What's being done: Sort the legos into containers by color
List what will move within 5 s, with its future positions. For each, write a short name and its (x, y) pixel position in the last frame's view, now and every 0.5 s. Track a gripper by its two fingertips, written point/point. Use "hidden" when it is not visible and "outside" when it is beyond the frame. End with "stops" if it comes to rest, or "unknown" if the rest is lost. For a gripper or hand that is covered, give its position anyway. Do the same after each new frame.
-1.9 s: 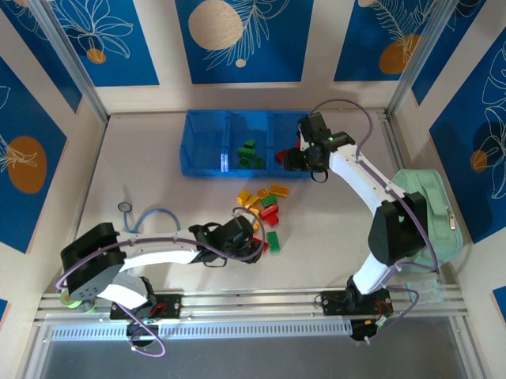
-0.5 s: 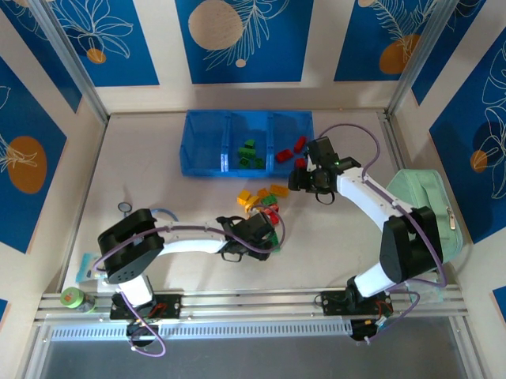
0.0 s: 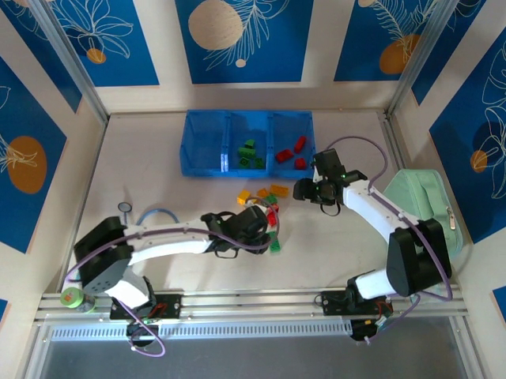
red lego brick: hidden (269, 180) hidden hidden (290, 162) stops
rounded yellow lego piece: hidden (251, 226) (251, 226) (251, 226) (251, 226) (251, 226) (251, 226) hidden hidden hidden (214, 163)
robot's left gripper: (248, 235)/(263, 241) (261, 179)/(277, 184) (285, 151)/(299, 155) (279, 149)/(300, 154) (259, 154)/(281, 160) (244, 210)/(265, 219) (243, 217)/(262, 226) (246, 222)/(257, 227) (219, 185)/(231, 187) (205, 158)/(216, 158) (199, 154)/(219, 153)
robot's right gripper: (300, 194)/(317, 196) (306, 214)/(323, 219) (305, 221)/(323, 226) (304, 224)/(322, 229) (304, 224)/(322, 228) (301, 224)/(319, 228) (299, 221)/(317, 224) (299, 221)/(317, 224) (299, 221)/(317, 225) (301, 221)/(318, 224) (302, 224)/(320, 227)

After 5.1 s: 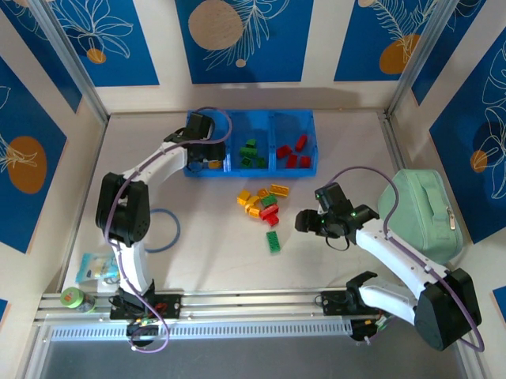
small yellow lego brick: (244, 197) (244, 197) (244, 197) (240, 199) (236, 200) hidden hidden hidden (203, 164) stops
robot's left gripper: (199, 154)/(219, 153) (188, 163)/(208, 161) (183, 196)/(204, 196) (179, 215)/(199, 214) (179, 215)/(200, 213) (176, 212)/(197, 211) (173, 214)/(194, 213) (172, 215)/(193, 214) (176, 217)/(198, 216) (207, 216)/(228, 220) (239, 198)/(255, 203)
robot's right gripper: (301, 224)/(320, 227) (270, 208)/(289, 204) (236, 199)/(255, 190) (236, 202)/(251, 190) (238, 203)/(245, 197) (216, 175)/(224, 169) (207, 163)/(216, 158) (199, 156)/(214, 148) (203, 151)/(221, 142) (237, 155)/(258, 149) (283, 176)/(305, 176)

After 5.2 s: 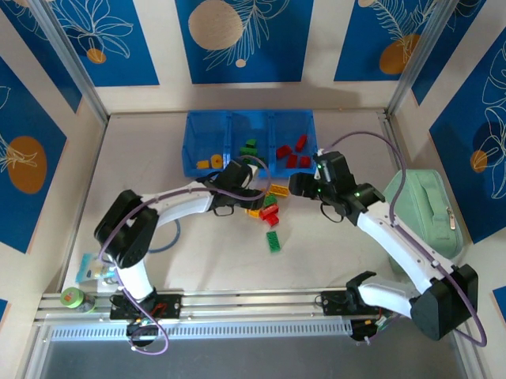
rectangular yellow lego brick: (252, 203) hidden hidden hidden hidden hidden hidden (202, 152) stops
robot's left gripper: (244, 196)/(260, 200) (246, 199)/(258, 203) (236, 202)/(242, 204) (205, 177)/(211, 177) (203, 154)/(210, 153) (200, 151)/(209, 150) (192, 152)/(208, 150) (190, 180)/(208, 179) (179, 197)/(197, 195) (175, 200)/(193, 198) (171, 202)/(189, 200)
robot's right gripper: (295, 182)/(316, 184) (306, 193)/(326, 198) (307, 196)/(326, 201) (300, 201)/(319, 206) (296, 204)/(314, 208) (288, 211)/(307, 213) (274, 213)/(295, 212) (246, 212)/(265, 208) (240, 217)/(257, 211) (242, 218)/(255, 214) (233, 205)/(241, 202)

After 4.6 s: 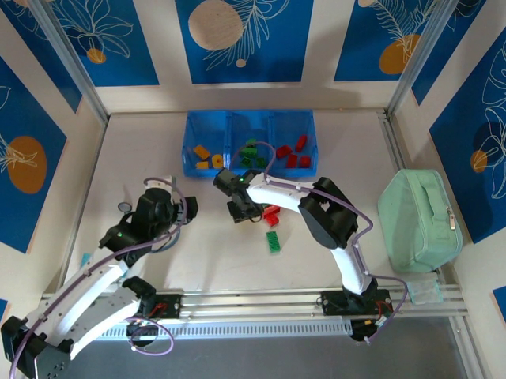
robot's left gripper: (174, 201)/(192, 200) (170, 202)/(188, 201) (166, 207)/(185, 205) (166, 208)/(184, 206) (179, 211)/(199, 212) (220, 204)/(240, 208) (253, 189)/(267, 191) (253, 191)/(266, 192) (254, 192)/(265, 193) (251, 192)/(257, 193) (229, 183)/(235, 182)
robot's right gripper: (243, 217)/(252, 214) (225, 192)/(233, 189) (208, 159)/(215, 157) (197, 149)/(212, 145) (214, 153)/(235, 148) (271, 163)/(292, 165) (293, 197)/(312, 202) (300, 196)/(319, 202) stops

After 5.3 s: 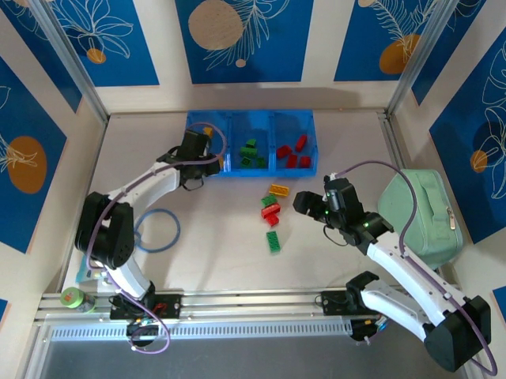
long yellow lego brick: (279, 190) (279, 190) (279, 190) (279, 190) (263, 191) (256, 191) (252, 190) (250, 192) (236, 200) (227, 203) hidden
green lego brick: (269, 201) (269, 201) (269, 201) (269, 201) (264, 202) (261, 204) stops
robot's left gripper: (208, 167)/(215, 166) (197, 157)/(211, 153) (212, 156)/(231, 155) (210, 201)/(227, 200) (203, 204)/(221, 202) (203, 204)/(221, 203) (202, 203)/(220, 201) (196, 207)/(214, 206) (195, 208)/(214, 206) (201, 215)/(219, 213) (214, 209)/(232, 208)
robot's right gripper: (299, 199)/(318, 205) (298, 201)/(317, 206) (296, 197)/(316, 203) (282, 191)/(298, 196) (264, 188)/(279, 189) (248, 188)/(260, 188) (240, 188)/(255, 186) (241, 189)/(257, 186) (220, 202)/(234, 198) (235, 183)/(249, 183) (247, 190)/(261, 190)

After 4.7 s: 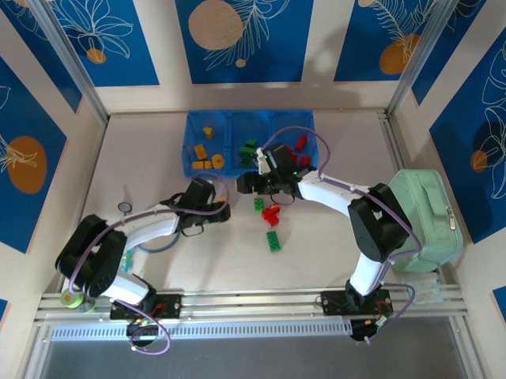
long yellow lego brick: (224, 204) hidden hidden hidden (206, 158) stops
robot's left gripper: (207, 214)/(226, 212) (216, 209)/(231, 208) (216, 207)/(224, 207) (201, 165)/(209, 163) (203, 153)/(212, 151) (195, 152)/(214, 149) (193, 176)/(213, 174) (187, 210)/(207, 208) (186, 211)/(205, 209) (185, 214)/(204, 212) (185, 214)/(204, 213)
robot's right gripper: (239, 186)/(253, 186) (252, 187)/(267, 188) (261, 191)/(275, 193) (272, 201)/(286, 203) (279, 206)/(294, 208) (281, 209)/(298, 211) (257, 192)/(274, 190) (253, 202)/(268, 199) (254, 207)/(263, 205) (245, 175)/(253, 173) (245, 148)/(254, 146)

